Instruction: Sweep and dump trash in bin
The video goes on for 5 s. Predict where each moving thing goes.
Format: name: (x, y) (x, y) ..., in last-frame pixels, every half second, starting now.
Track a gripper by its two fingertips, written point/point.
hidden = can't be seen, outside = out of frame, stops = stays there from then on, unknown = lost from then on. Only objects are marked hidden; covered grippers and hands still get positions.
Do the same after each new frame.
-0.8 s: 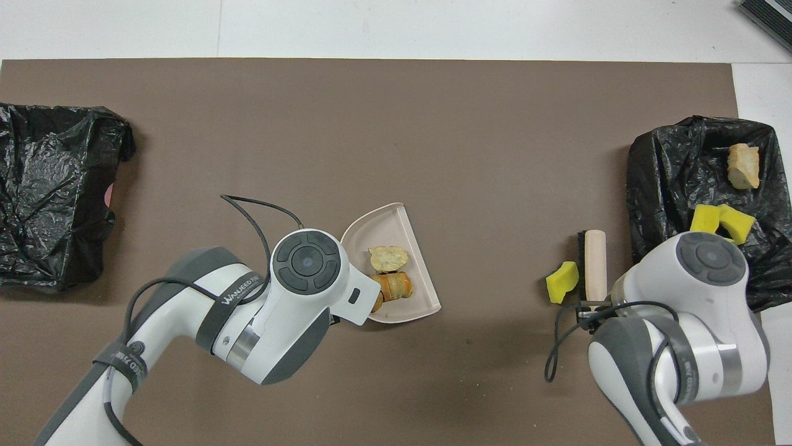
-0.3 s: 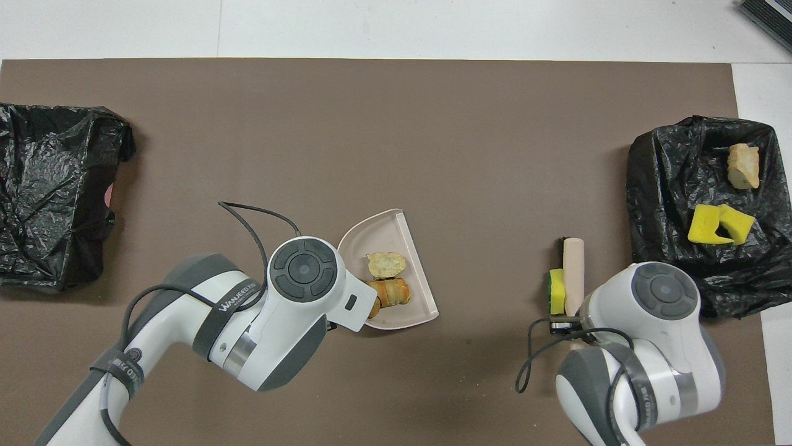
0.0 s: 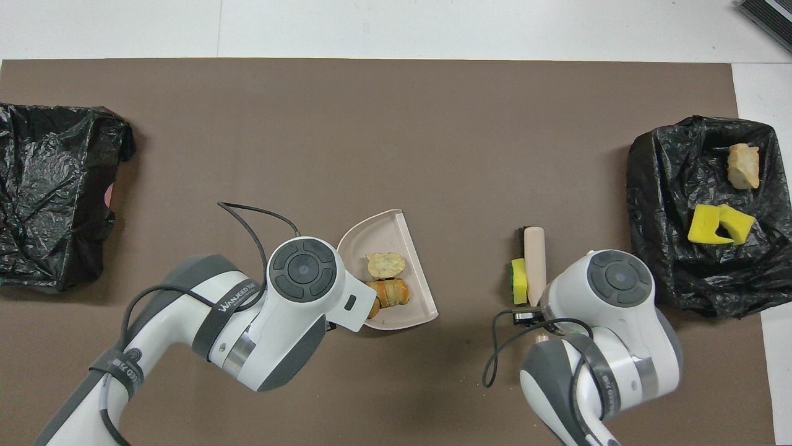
beige dustpan: (374, 276) (373, 276) (370, 276) (360, 272) (330, 251) (230, 218) (88, 201) (8, 194) (0, 188) hidden hidden
beige hand brush: (537, 302) (460, 293) (431, 299) (437, 311) (432, 323) (407, 345) (386, 356) (379, 357) stops
yellow sponge piece: (520, 281) (435, 271) (401, 281) (391, 279) (362, 261) (261, 230) (111, 214) (16, 204) (5, 195) (58, 188) (57, 183)
pale bread piece: (386, 264) (385, 265) (376, 266) (366, 261) (338, 241) (237, 210) (88, 194) hidden hidden (31, 177) (27, 177)
striped croissant: (392, 292) (391, 292) (383, 294) (373, 290) (344, 271) (246, 244) (100, 231) (13, 225) hidden (42, 217) (42, 216)
brown nugget: (370, 302) (369, 302) (365, 302) (352, 297) (318, 274) (212, 244) (69, 232) hidden hidden (6, 217) (10, 227)
robot's left gripper: (321, 301)/(316, 285) (320, 301)/(315, 286) (318, 301)/(314, 285) (305, 293)/(301, 277) (280, 274)/(278, 258) (165, 233)/(163, 216) outside outside outside outside outside
robot's right gripper: (543, 321)/(530, 322) (468, 312)/(456, 312) (437, 324)/(425, 325) (458, 346)/(444, 347) (448, 352)/(435, 353) (419, 377)/(406, 378) (390, 385)/(377, 385) (405, 368)/(367, 372) (459, 330)/(404, 340) (551, 280)/(493, 298) (668, 237)/(608, 258)

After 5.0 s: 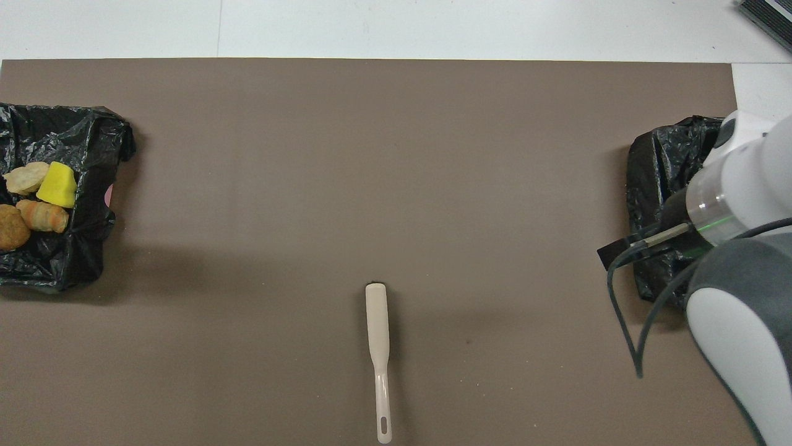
beige dustpan: hidden hidden (0, 168) (81, 146) (204, 143) (304, 143) (354, 153) (377, 168) stops
robot's left gripper: outside outside outside outside (167, 194)/(151, 182) (297, 198)/(282, 192) (354, 201)/(338, 200) (379, 212)/(363, 210) (385, 199)/(339, 197) (271, 185)/(217, 181) (130, 200)/(62, 190)
robot's right gripper: (665, 237)/(605, 259) (751, 232)/(686, 242) (766, 237)/(699, 241) (759, 236)/(692, 240) (765, 218)/(696, 223) stops

